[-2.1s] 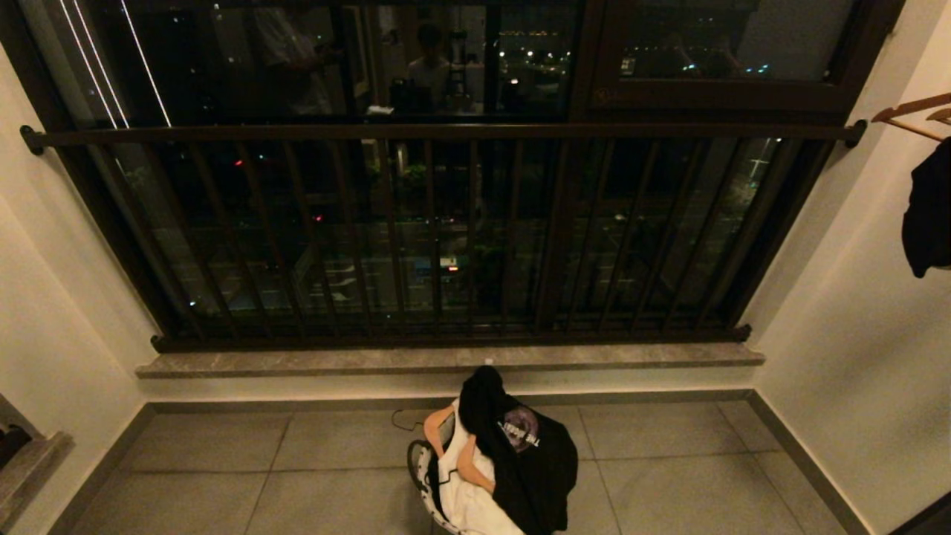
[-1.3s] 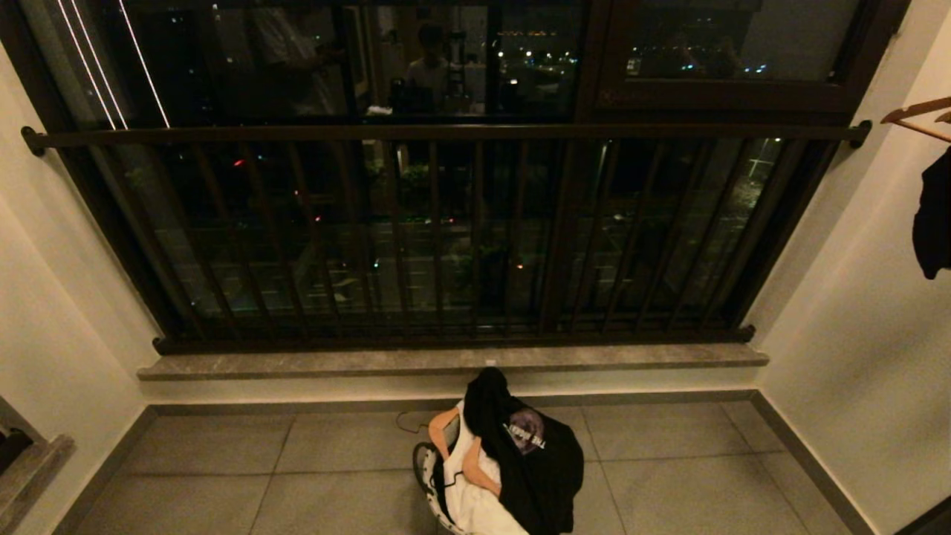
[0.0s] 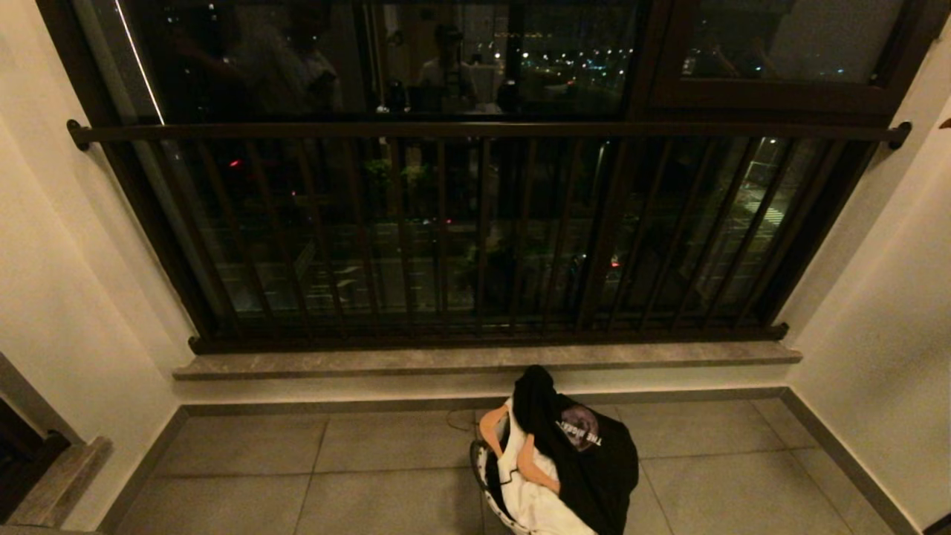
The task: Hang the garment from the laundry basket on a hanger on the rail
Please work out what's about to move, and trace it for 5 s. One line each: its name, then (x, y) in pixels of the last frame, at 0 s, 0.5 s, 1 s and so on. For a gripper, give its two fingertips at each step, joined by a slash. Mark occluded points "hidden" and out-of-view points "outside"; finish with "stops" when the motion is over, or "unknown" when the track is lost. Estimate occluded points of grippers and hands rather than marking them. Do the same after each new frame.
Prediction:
black T-shirt on wooden hanger: (581, 456) (585, 444) (593, 429) (598, 415) (605, 400) (612, 383) (619, 365) (629, 343) (640, 323) (657, 304) (678, 285)

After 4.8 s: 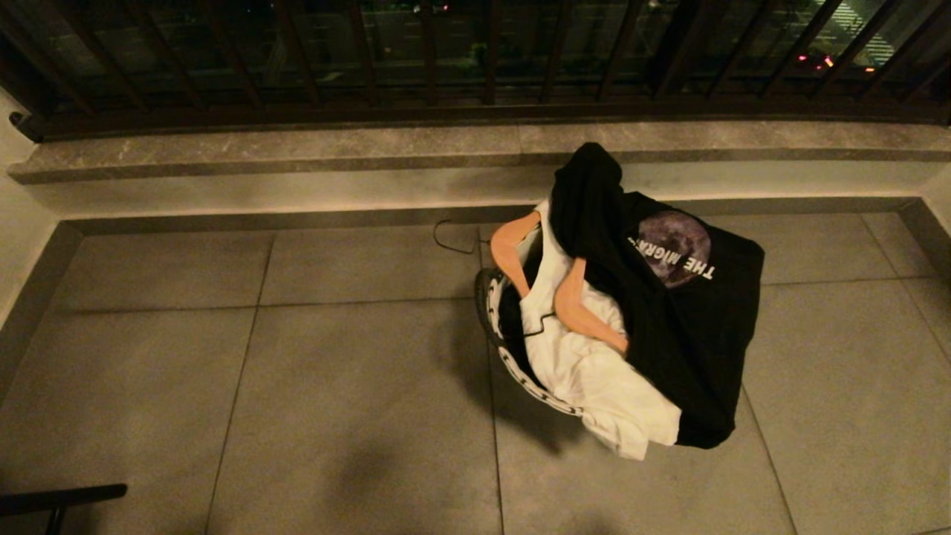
black T-shirt on wooden hanger: (667, 293) (693, 272) (712, 257) (721, 250) (721, 250) (721, 250) (719, 250) (718, 246) (726, 234) (777, 265) (822, 319)
right gripper: outside outside outside outside (759, 368)/(773, 362) (633, 323)/(650, 294) (621, 334)/(636, 301) (636, 309)/(644, 296) (685, 273)/(696, 262) (788, 248)/(799, 241) outside

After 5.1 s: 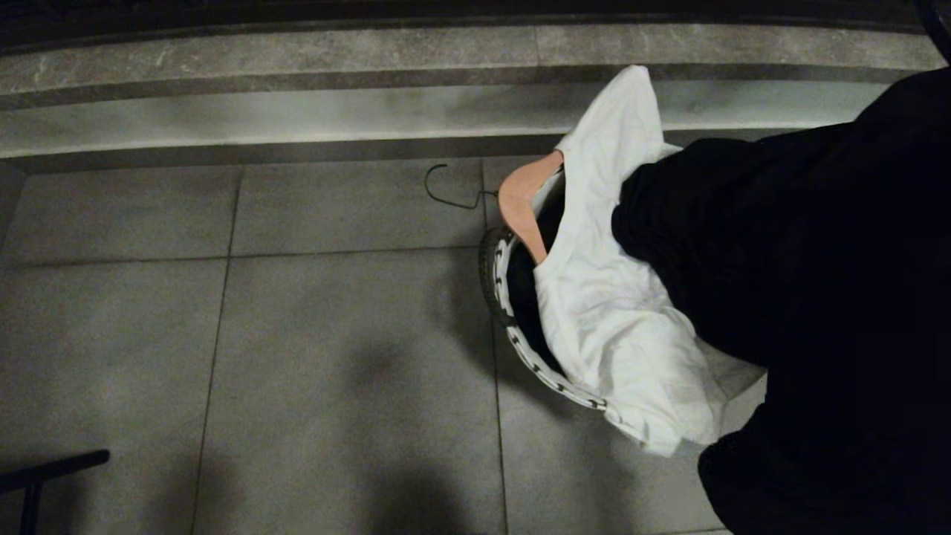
black T-shirt on wooden hanger: (832, 334) (839, 362) (833, 384) (832, 390) (832, 394) (832, 398) (831, 399) (824, 402) (817, 407) (814, 415) (815, 426)

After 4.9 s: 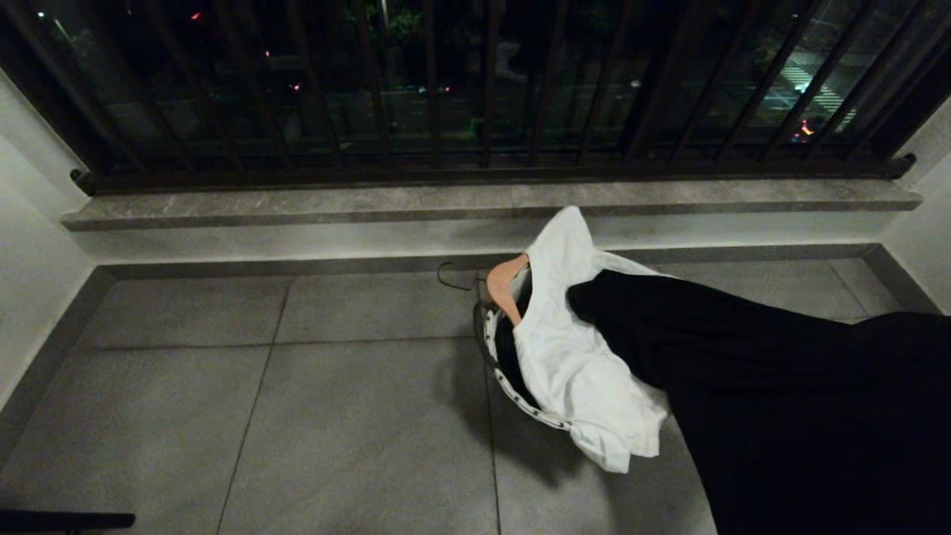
black T-shirt on wooden hanger: (814, 424) (817, 438) (817, 450) (821, 469) (825, 481) (832, 488) (895, 511) (888, 510) (871, 505) stops

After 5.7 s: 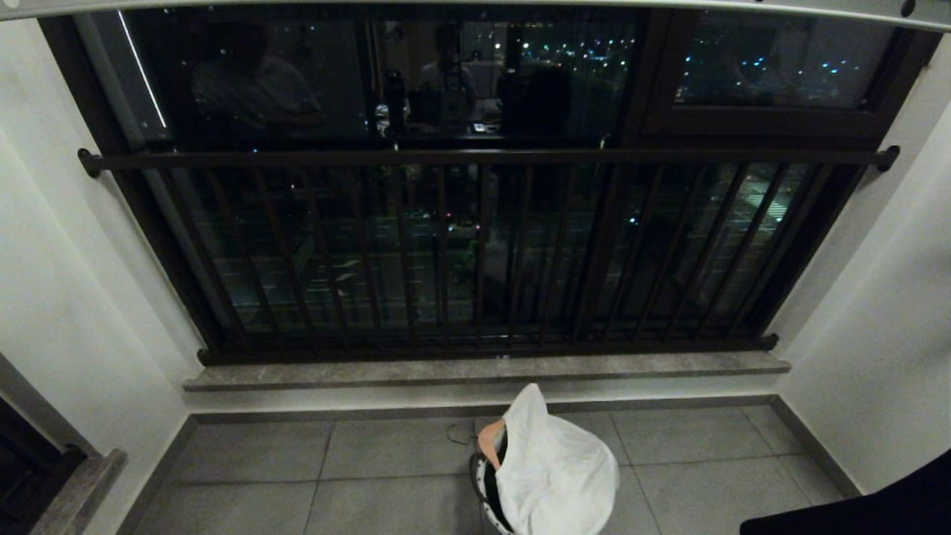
black T-shirt on wooden hanger: (880, 510) (899, 514) hidden hidden (904, 518) (918, 526) hidden hidden (840, 438) (801, 406) (756, 369)

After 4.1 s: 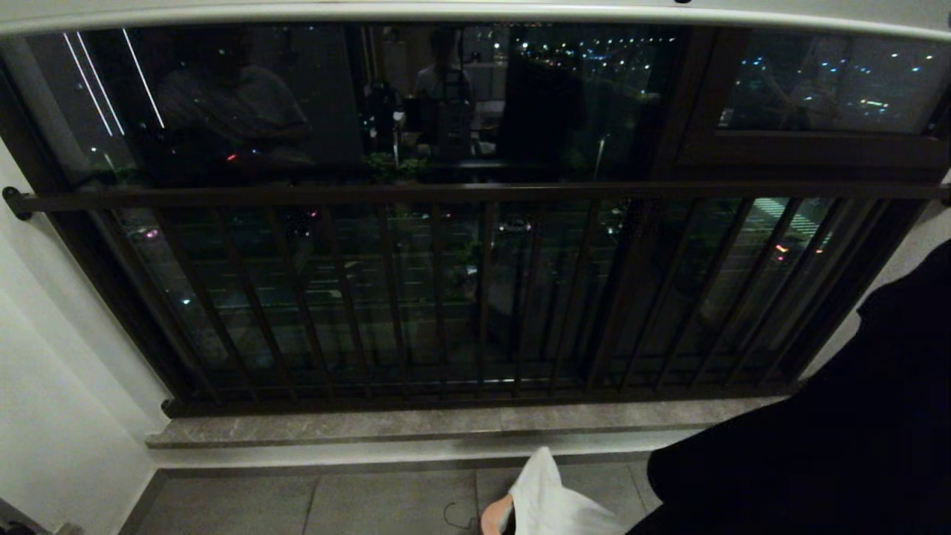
black T-shirt on wooden hanger: (840, 438) (795, 401) (750, 364) (698, 353) (681, 333) (667, 329) (652, 334) (645, 342) (644, 352) (643, 368) (639, 385)
right gripper: outside outside (810, 285)/(825, 279) (736, 265)/(750, 260) (702, 245)/(715, 241) (687, 238)/(699, 235) (676, 244)/(688, 240) (666, 252)/(678, 249) (663, 259)/(675, 256) (669, 264)/(680, 261) (689, 259)/(699, 255)

